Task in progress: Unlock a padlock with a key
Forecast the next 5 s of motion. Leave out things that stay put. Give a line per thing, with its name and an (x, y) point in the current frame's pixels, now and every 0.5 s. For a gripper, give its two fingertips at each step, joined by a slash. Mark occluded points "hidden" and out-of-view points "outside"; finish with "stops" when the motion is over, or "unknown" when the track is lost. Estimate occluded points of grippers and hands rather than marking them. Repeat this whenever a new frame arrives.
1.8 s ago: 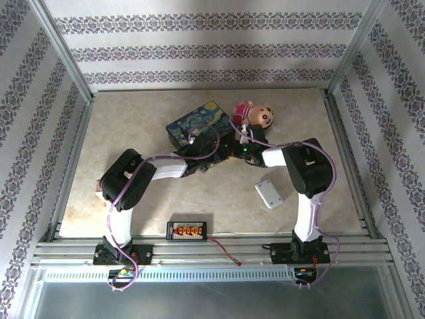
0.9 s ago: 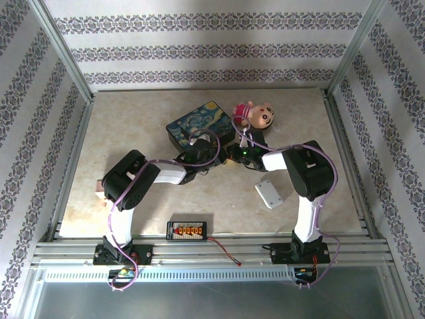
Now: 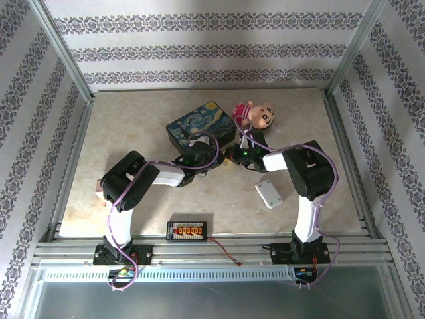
robot's left gripper: (222, 157)/(225, 156) (223, 157)/(224, 156) (225, 156)/(225, 156) (225, 155)/(225, 155) (225, 156)/(225, 156) (225, 156)/(225, 156) (225, 156)/(225, 156) (225, 157)/(225, 157) (224, 161)/(228, 157) (214, 171)/(228, 157) (202, 159)/(219, 147)
robot's right gripper: (223, 154)/(223, 154) (223, 154)/(223, 154) (228, 157)/(229, 158) (230, 165)/(235, 164) (226, 166)/(233, 163) (224, 163)/(231, 159) (225, 163)/(227, 161) (226, 163)/(226, 163) (226, 161)/(226, 161) (225, 157)/(225, 157) (224, 158)/(226, 159)

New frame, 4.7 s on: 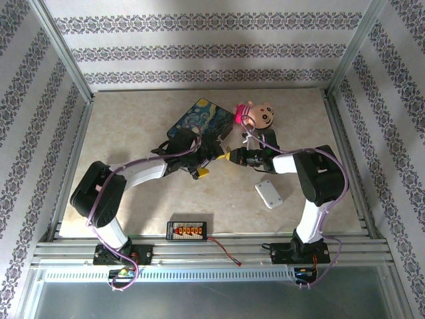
small brass padlock: (226, 150) (225, 151) (225, 152) (224, 152) (222, 151) (215, 149) stops
small metal key: (230, 157) (228, 158) (226, 160) (225, 160) (223, 159) (216, 157) hidden hidden hidden hidden hidden
robot's left gripper: (212, 170)/(226, 156) (192, 152)/(212, 143) (182, 149)/(205, 144) (181, 149)/(203, 145) (180, 147)/(200, 143) (175, 144)/(192, 139) stops
robot's right gripper: (226, 156)/(227, 156) (226, 158)/(228, 159) (225, 149)/(230, 150) (224, 144)/(228, 145) (219, 144)/(223, 145) (212, 146)/(220, 147) (209, 154)/(220, 152) (211, 153)/(219, 151) (214, 151)/(216, 151) stops

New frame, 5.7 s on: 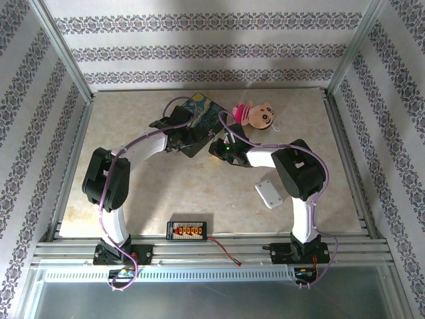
Starry Night patterned box: (198, 125) (197, 124) (197, 124) (196, 124) (193, 124) (189, 124) (186, 124) (195, 118) stops
small brass padlock: (214, 145) (215, 143) (216, 141) (223, 133) (227, 137) (234, 148) (241, 159) (240, 160) stops
robot's left gripper: (177, 144)/(194, 139) (178, 144)/(194, 138) (178, 143)/(195, 138) (178, 143)/(195, 138) (170, 144)/(183, 139) (150, 145)/(166, 136) (154, 129)/(168, 117) (170, 116)/(180, 105) (164, 122)/(177, 109) (161, 133)/(174, 121) (164, 131)/(181, 123)
robot's right gripper: (210, 148)/(212, 149) (210, 146)/(212, 147) (211, 143)/(213, 144) (218, 130)/(219, 132) (224, 138)/(225, 139) (237, 155)/(239, 156) (238, 166)/(241, 166) (237, 167)/(239, 167) (236, 164)/(239, 164) (234, 160)/(246, 160) (243, 150)/(257, 150)

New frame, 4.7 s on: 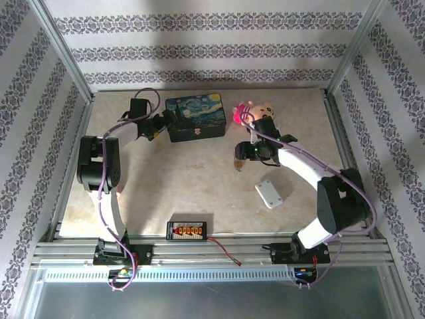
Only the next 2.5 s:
robot's left gripper: (162, 129)/(177, 118) (159, 136)/(178, 129) (127, 150)/(151, 148) (125, 153)/(149, 153) (123, 148)/(146, 147) (128, 146)/(151, 147)
robot's right gripper: (237, 153)/(250, 153) (249, 151)/(267, 152) (268, 153)/(292, 154) (275, 151)/(300, 151) (272, 148)/(295, 147) (273, 144)/(295, 142)

